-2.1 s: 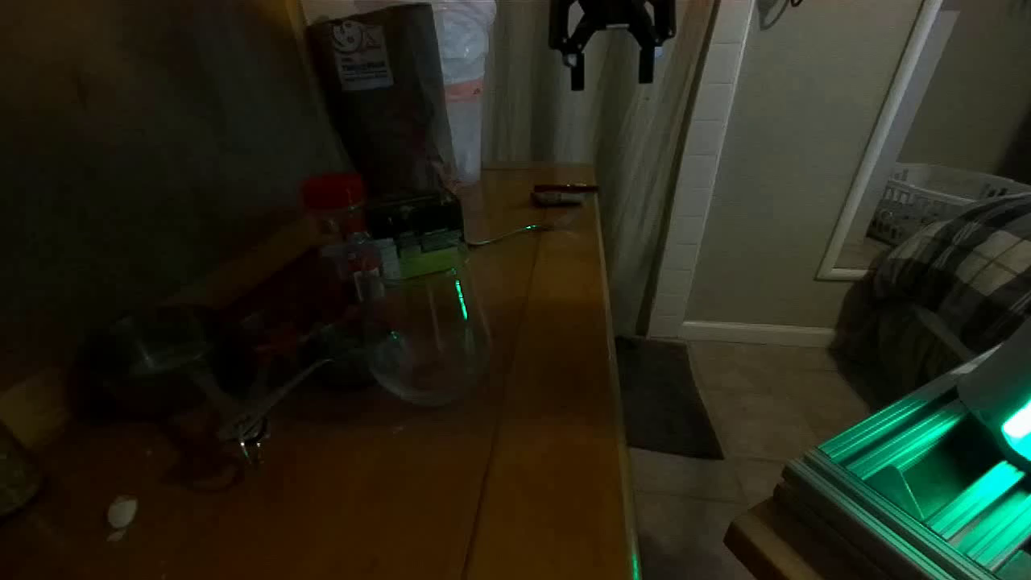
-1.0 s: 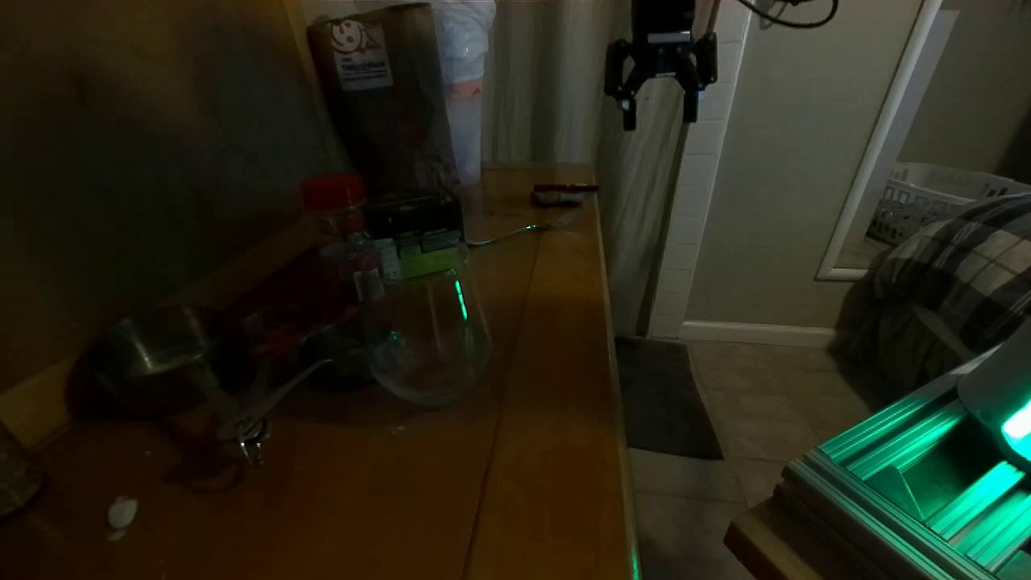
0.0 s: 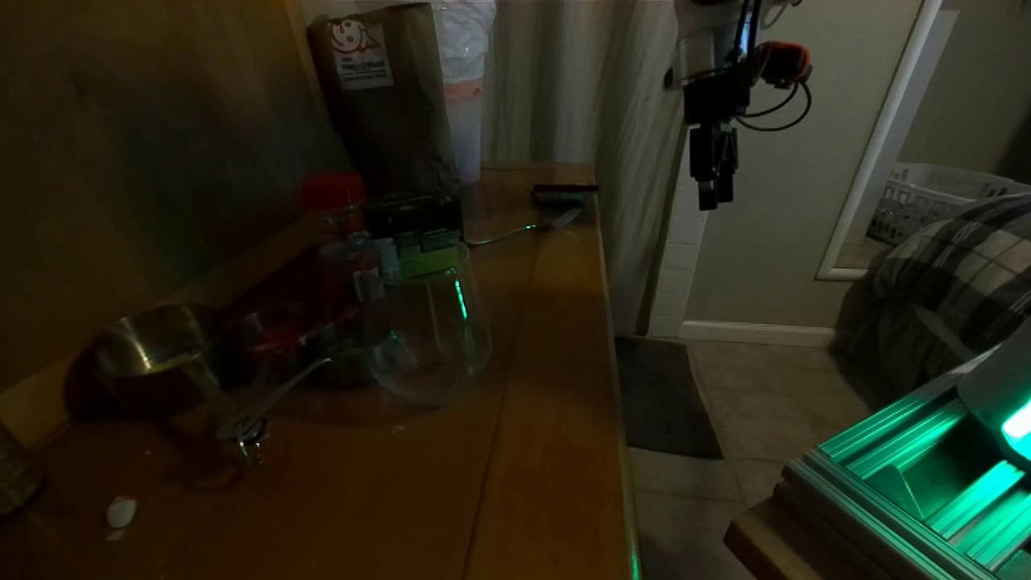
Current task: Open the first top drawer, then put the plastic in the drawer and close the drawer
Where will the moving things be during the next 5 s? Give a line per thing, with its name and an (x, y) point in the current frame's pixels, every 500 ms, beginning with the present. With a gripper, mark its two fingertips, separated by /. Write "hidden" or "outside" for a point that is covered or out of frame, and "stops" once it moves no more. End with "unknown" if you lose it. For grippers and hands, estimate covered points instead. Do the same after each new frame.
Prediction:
gripper: (724, 201)/(709, 209) (711, 205)/(701, 212) (667, 227)/(671, 239) (637, 236)/(647, 247) (651, 258)/(665, 269) (648, 278)/(656, 287) (619, 296)/(624, 302) (603, 310)/(606, 316) (589, 317)/(591, 322) (582, 323)/(582, 326) (582, 323)/(582, 326)

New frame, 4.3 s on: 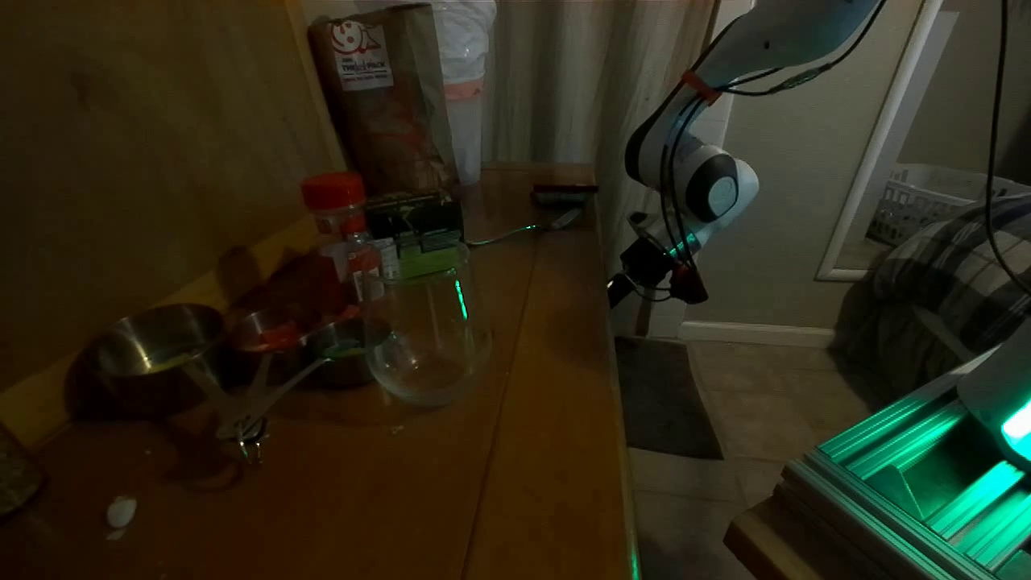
gripper: (584, 319)/(584, 323) (581, 323)/(582, 327) (585, 323)/(586, 326) (615, 323)/(616, 327) (629, 323)/(629, 328) (633, 322)/(631, 329) (633, 320)/(631, 329) (633, 319)/(631, 329) (634, 318)/(631, 328) (639, 316)/(636, 328) (665, 296)/(662, 318)

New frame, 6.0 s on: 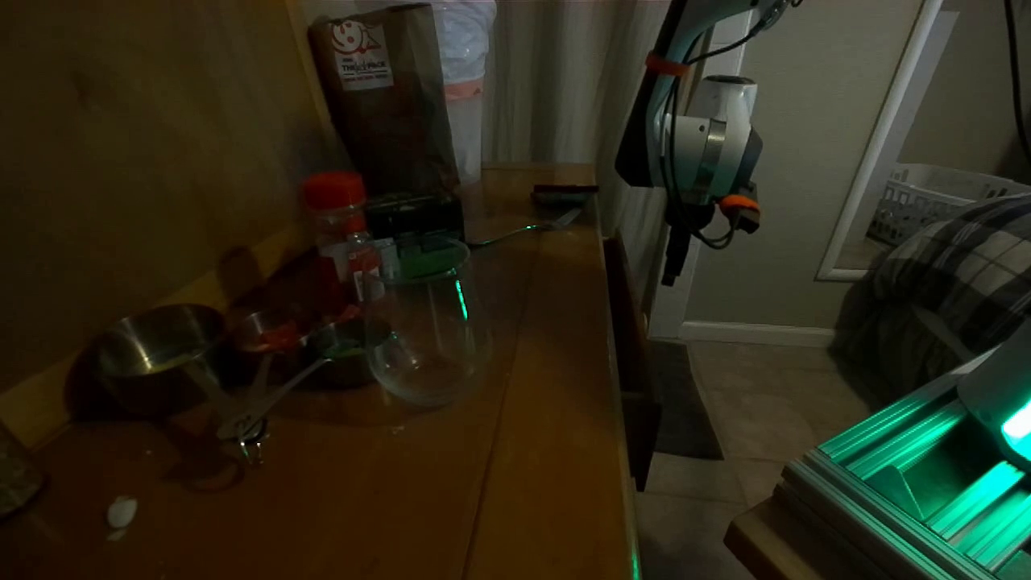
dark plastic packet: (562, 195) (562, 195) (562, 195) (562, 195) (562, 195) (562, 195) (559, 190) (558, 179) (591, 166) (646, 181) (643, 196)
gripper: (670, 256)/(666, 283) (667, 244)/(665, 272) (679, 192)/(682, 224) (643, 174)/(650, 198) (611, 172)/(621, 191) (588, 167)/(597, 187) (574, 195)/(579, 208) (571, 192)/(572, 196) (604, 172)/(606, 178) (662, 182)/(667, 188) (657, 189)/(663, 195)

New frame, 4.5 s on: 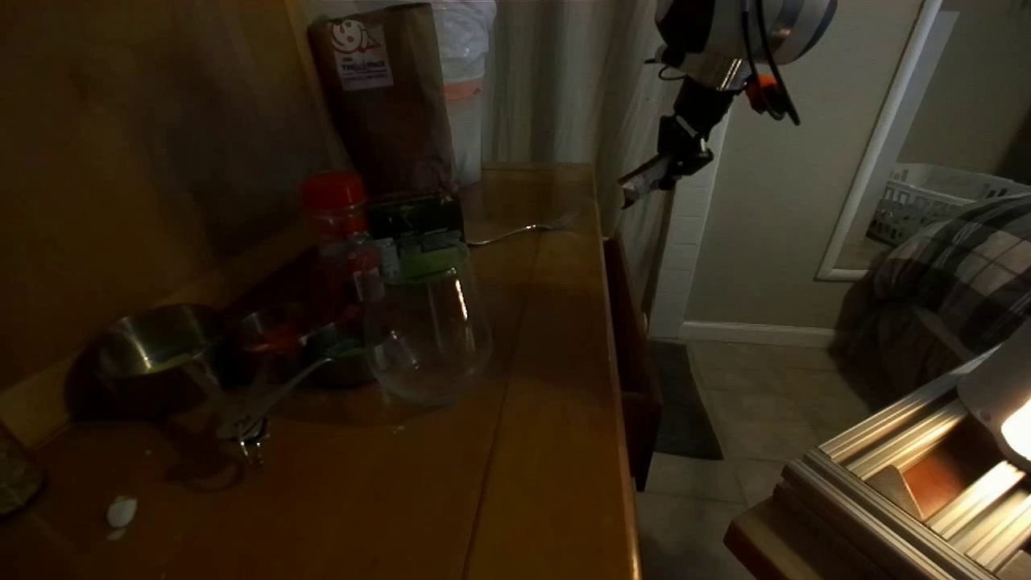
dark plastic packet: (646, 180) (643, 195) (641, 209) (638, 222) hidden hidden hidden hidden hidden hidden hidden
gripper: (659, 181)/(664, 187) (660, 188)/(667, 194) (647, 207)/(654, 212) (644, 222)/(652, 228) (633, 218)/(656, 235) (638, 204)/(672, 229) (686, 197)/(712, 221) (679, 236)/(696, 255) (658, 261)/(666, 274) (638, 280)/(638, 282) (626, 286)/(626, 286)

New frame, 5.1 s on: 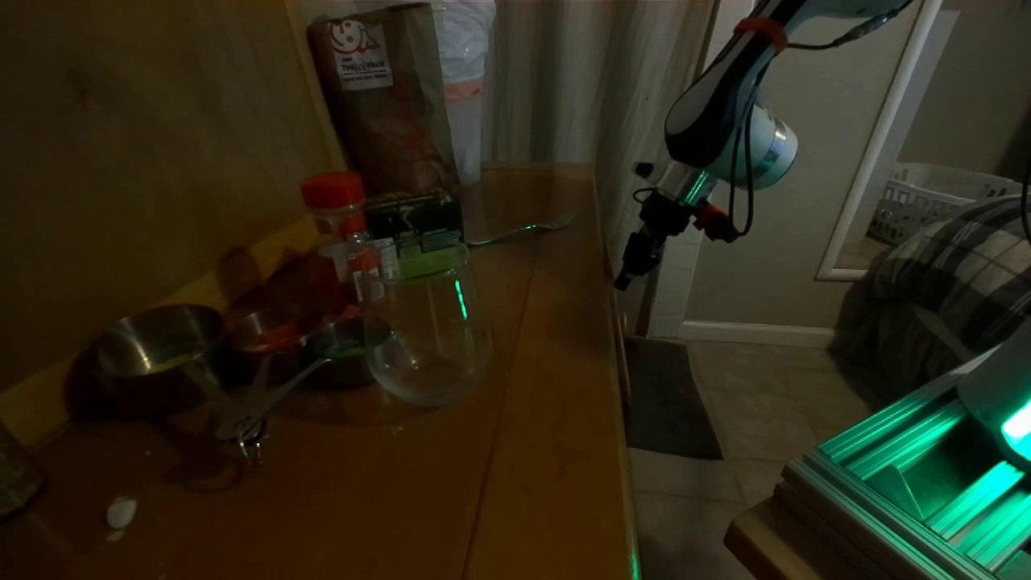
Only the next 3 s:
gripper: (620, 288)/(620, 288) (597, 291)/(597, 291) (592, 282)/(593, 285) (619, 236)/(622, 250) (654, 210)/(663, 225) (661, 204)/(678, 209) (666, 179)/(682, 184)

